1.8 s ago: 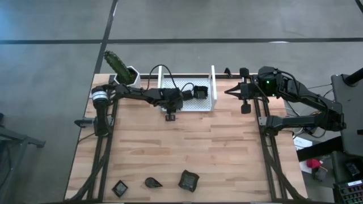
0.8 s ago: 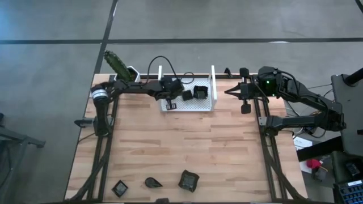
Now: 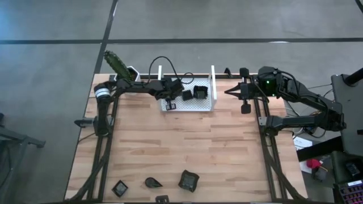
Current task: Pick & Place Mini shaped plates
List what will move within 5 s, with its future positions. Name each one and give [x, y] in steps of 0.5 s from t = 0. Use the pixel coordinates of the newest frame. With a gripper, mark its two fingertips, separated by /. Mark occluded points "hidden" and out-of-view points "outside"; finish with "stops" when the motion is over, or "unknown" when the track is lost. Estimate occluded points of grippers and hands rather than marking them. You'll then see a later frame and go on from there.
robot's left gripper: [172, 93]/[172, 94] [173, 91]/[174, 93] [175, 88]/[175, 90] [177, 86]/[178, 88] [183, 102]/[183, 105] [183, 124]/[183, 127] [184, 135]/[184, 138] [188, 155]/[189, 158] [190, 169]/[190, 171] stops
robot's right gripper: [225, 92]/[225, 92] [225, 92]/[225, 92] [225, 92]/[225, 92] [224, 93]/[224, 93] [224, 96]/[224, 96] [223, 109]/[223, 109] [224, 133]/[224, 133] [227, 142]/[227, 142] stops

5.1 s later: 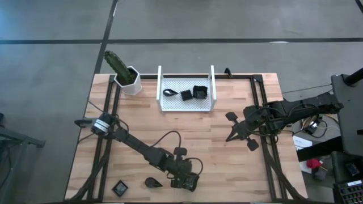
black wavy-edged mini plate: [189, 181] [192, 179] [196, 166] [198, 121] [194, 91] [196, 89] [199, 88] [199, 91] stops
robot's left gripper: [189, 170]/[189, 172] [187, 173]/[187, 173] [193, 164]/[193, 164] [193, 114]/[193, 114] [187, 86]/[187, 86] [190, 84]/[190, 84] [193, 82]/[193, 82] [193, 85]/[193, 85] stops

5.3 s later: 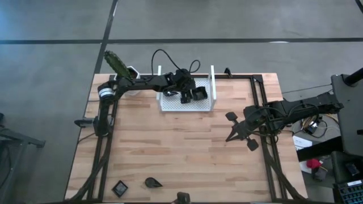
black teardrop mini plate: [153, 182] [153, 182] [153, 182] hidden hidden hidden hidden hidden [153, 182] [157, 180] [169, 171]
robot's left gripper: [192, 86]/[192, 87] [196, 85]/[196, 87] [195, 109]/[195, 109] [181, 150]/[181, 150] [170, 174]/[170, 174] [166, 182]/[166, 182] [165, 181]/[165, 184] [158, 179]/[157, 183] [154, 178]/[154, 182] [154, 182]/[154, 182] [168, 173]/[168, 173]

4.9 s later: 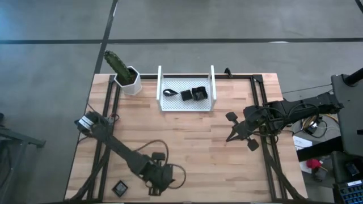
black teardrop mini plate: [166, 179] [182, 141] [181, 101] [179, 97] [177, 93] [174, 89] [173, 90] stops
robot's left gripper: [164, 178]/[164, 178] [180, 139]/[180, 139] [179, 99]/[179, 99] [172, 83]/[172, 83] [172, 85]/[172, 85] [171, 87]/[171, 87] stops

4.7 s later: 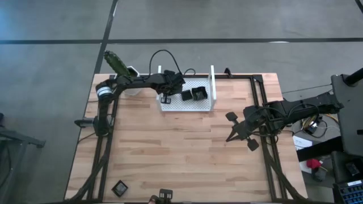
robot's left gripper: [170, 87]/[170, 87] [169, 86]/[169, 87] [169, 84]/[169, 87] [172, 89]/[172, 91] [171, 89]/[171, 91] [174, 90]/[174, 92] [175, 86]/[176, 89] [175, 117]/[175, 120] [159, 154]/[160, 157] [132, 176]/[134, 178] [121, 183]/[123, 184]

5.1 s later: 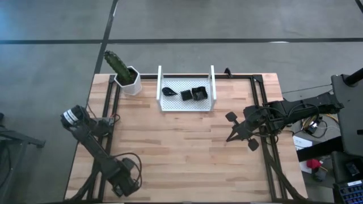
black square mini plate: [120, 189] [120, 189] [120, 189] [121, 187] [132, 185] [158, 165] [183, 128] [180, 93] [184, 92] stops
robot's left gripper: [120, 182]/[122, 183] [117, 183]/[119, 184] [117, 184]/[119, 186] [117, 183]/[118, 184] [126, 186]/[126, 186] [156, 164]/[156, 164] [180, 124]/[180, 124] [180, 88]/[180, 88] [187, 90]/[187, 90] stops

